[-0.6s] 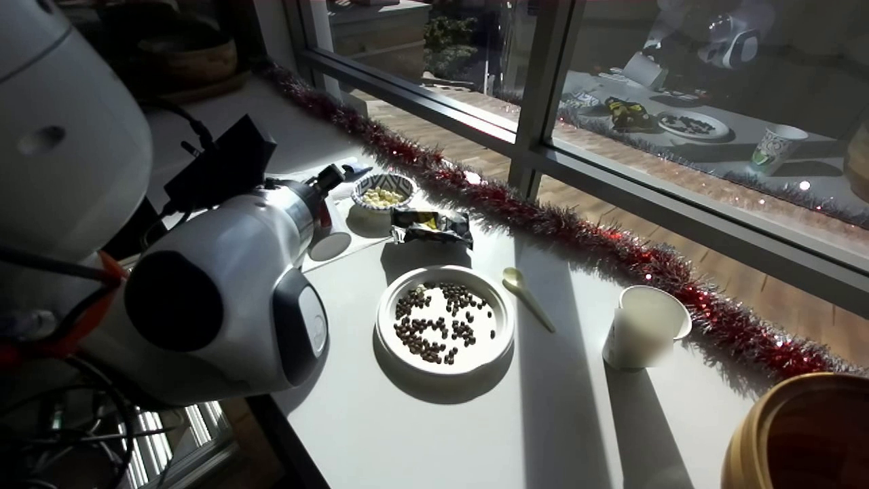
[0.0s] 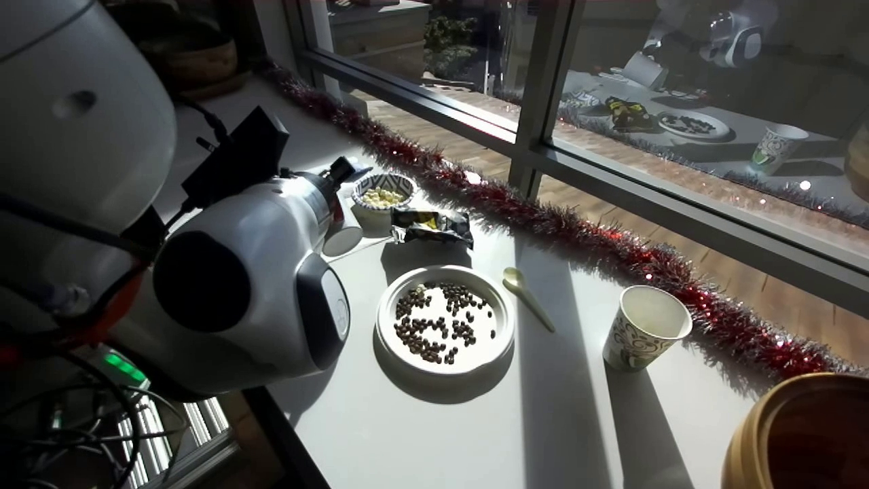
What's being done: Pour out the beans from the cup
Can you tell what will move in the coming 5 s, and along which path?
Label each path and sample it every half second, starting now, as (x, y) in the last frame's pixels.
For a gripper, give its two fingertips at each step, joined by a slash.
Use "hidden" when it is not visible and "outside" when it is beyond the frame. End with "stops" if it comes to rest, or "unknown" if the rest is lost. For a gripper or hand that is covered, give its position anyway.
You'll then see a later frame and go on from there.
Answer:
white cup with red rim: (337, 225) hidden hidden hidden hidden hidden hidden hidden hidden (349, 249) (346, 251)
gripper: (327, 184)/(330, 181) (341, 192)/(343, 189) (341, 202)/(343, 199) (339, 206)/(342, 204) (345, 203)/(347, 201) (347, 205)/(350, 203) (349, 208)/(352, 205) (345, 215)/(363, 194) (340, 229)/(370, 194) (332, 249)/(364, 214) (323, 271)/(356, 236)

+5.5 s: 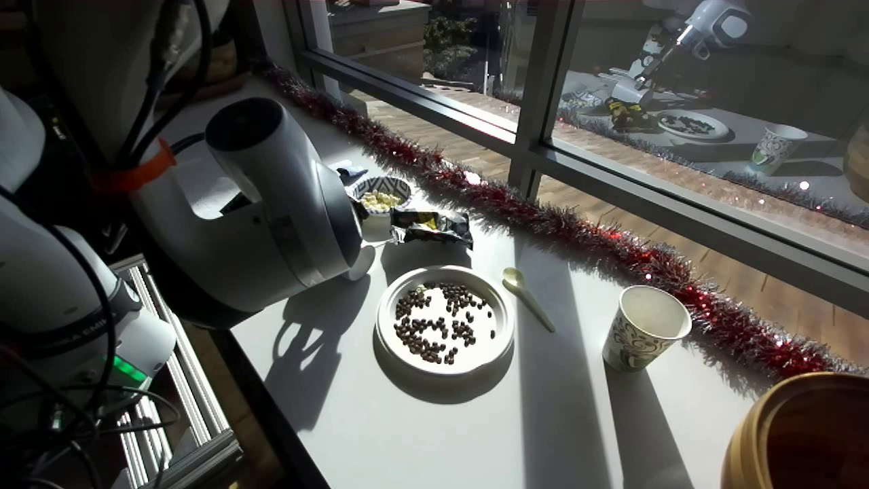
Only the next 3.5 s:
white cup with red rim: (345, 253) (341, 255) (330, 261) (326, 264) (323, 265) (320, 266) (319, 268) (308, 278)
gripper: (322, 273)/(354, 237) (317, 274)/(348, 237) (304, 278)/(336, 241) (297, 279)/(328, 240) (291, 282)/(322, 240) (286, 289)/(318, 248) stops

